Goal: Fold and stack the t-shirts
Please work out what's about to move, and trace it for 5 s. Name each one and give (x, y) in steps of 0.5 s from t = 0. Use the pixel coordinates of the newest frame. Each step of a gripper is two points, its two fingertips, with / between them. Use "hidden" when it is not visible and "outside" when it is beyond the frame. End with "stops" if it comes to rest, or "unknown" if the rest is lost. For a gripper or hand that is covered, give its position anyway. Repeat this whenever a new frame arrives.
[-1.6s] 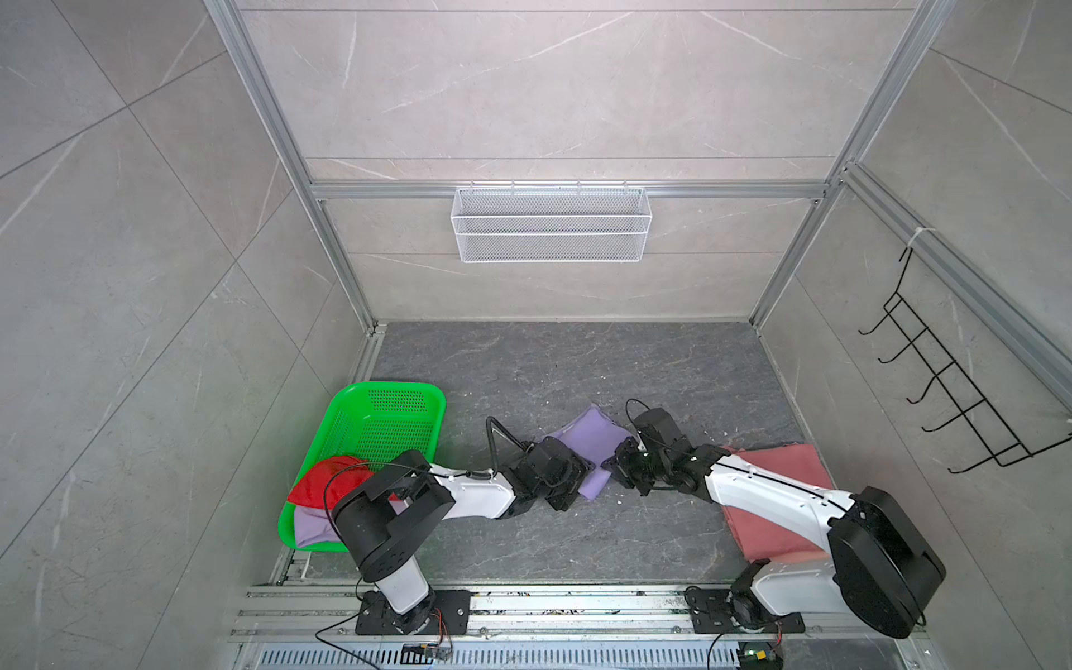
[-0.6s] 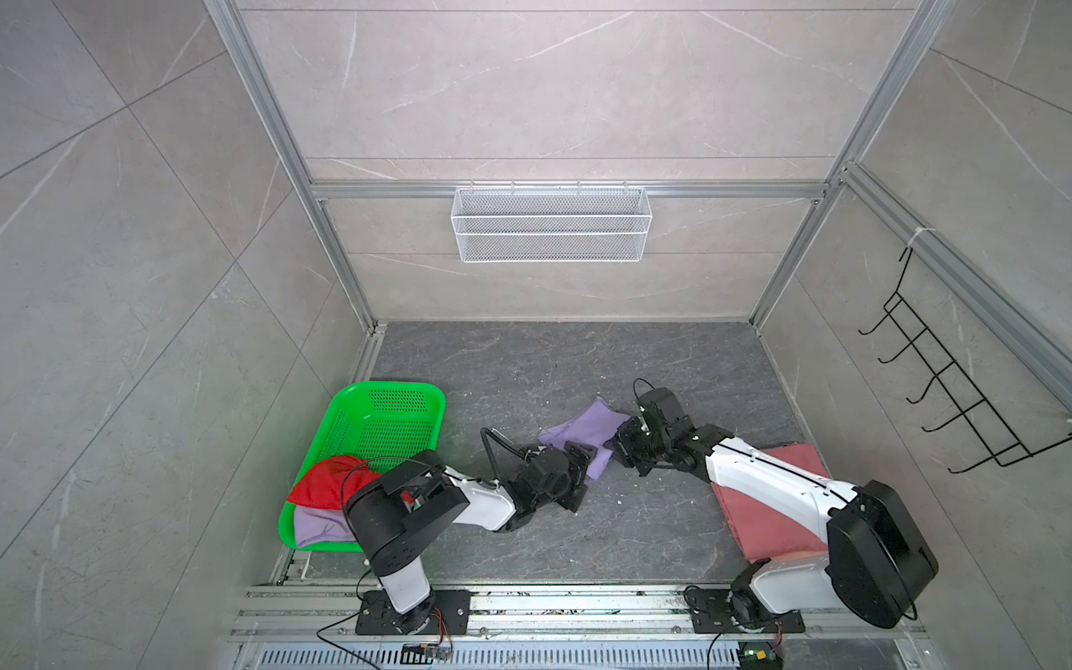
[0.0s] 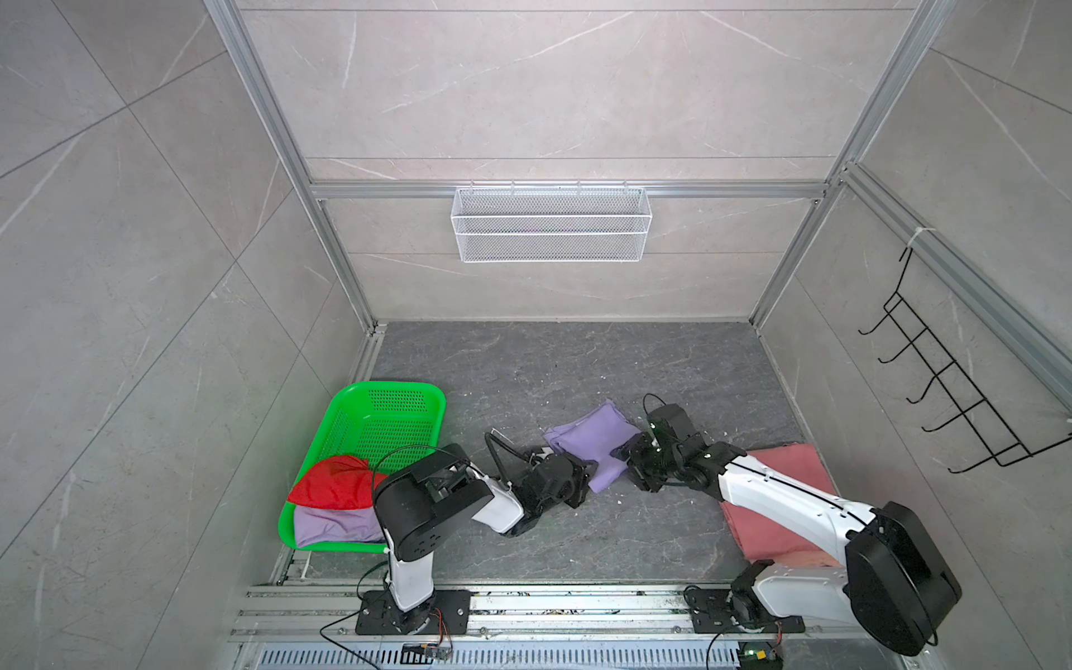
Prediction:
folded purple t-shirt: (598, 444) (605, 447) (612, 451) (618, 451) (671, 425) (718, 423) (762, 436) (771, 462) (780, 483) (784, 489) (786, 491)
robot's left gripper: (594, 465)/(595, 463) (608, 458)/(609, 456) (611, 466)/(612, 464) (586, 464)/(591, 441) (524, 422)/(540, 400) (536, 403)/(559, 389) (546, 400)/(567, 385) (558, 388)/(578, 373) (564, 381)/(583, 366) (568, 369)/(587, 353) (540, 377)/(560, 360)
robot's right gripper: (611, 453)/(623, 471) (621, 460)/(637, 497) (621, 448)/(629, 480) (632, 460)/(633, 463) (680, 415)/(683, 419) (757, 410)/(760, 414) (796, 419)/(799, 423) (792, 474)/(795, 479) (810, 494)/(827, 525) (827, 463)/(840, 496) (784, 482)/(793, 514)

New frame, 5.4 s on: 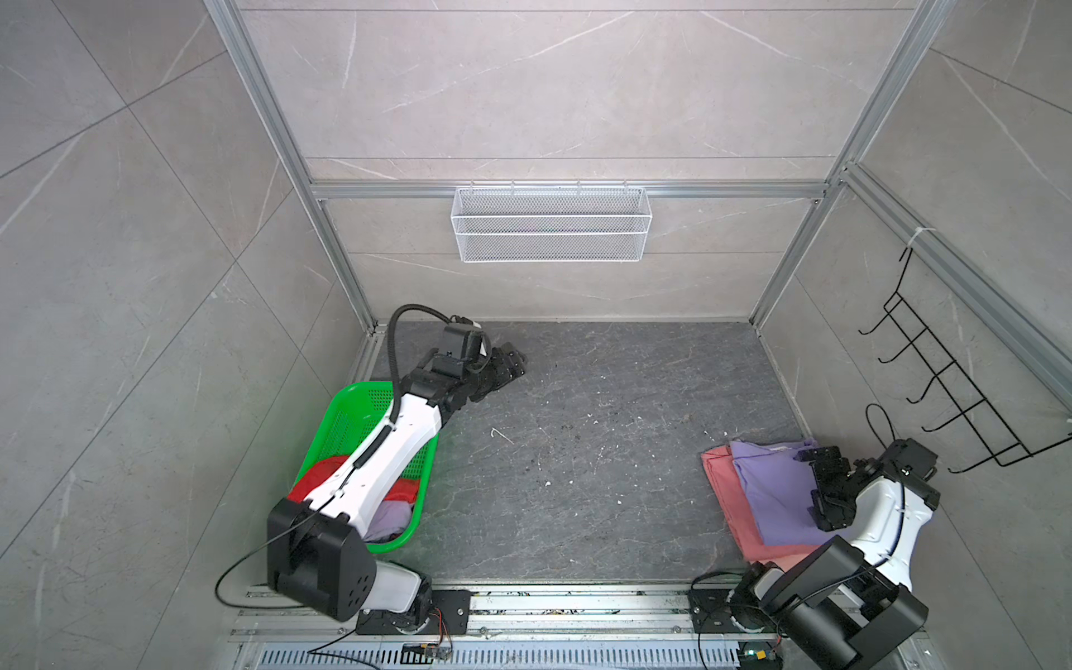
robot's left gripper: (494, 377)/(523, 358) (405, 406)/(450, 385) (375, 460)/(413, 433) (370, 450)/(411, 431) (387, 437)/(426, 424) (398, 429)/(437, 421) stops
robot's right gripper: (797, 459)/(809, 506) (757, 395)/(779, 434) (690, 384)/(721, 412) (694, 388)/(728, 414) (707, 380)/(744, 407) (721, 395)/(762, 420) (713, 416)/(757, 429) (698, 419)/(739, 429) (680, 411)/(721, 415) stops

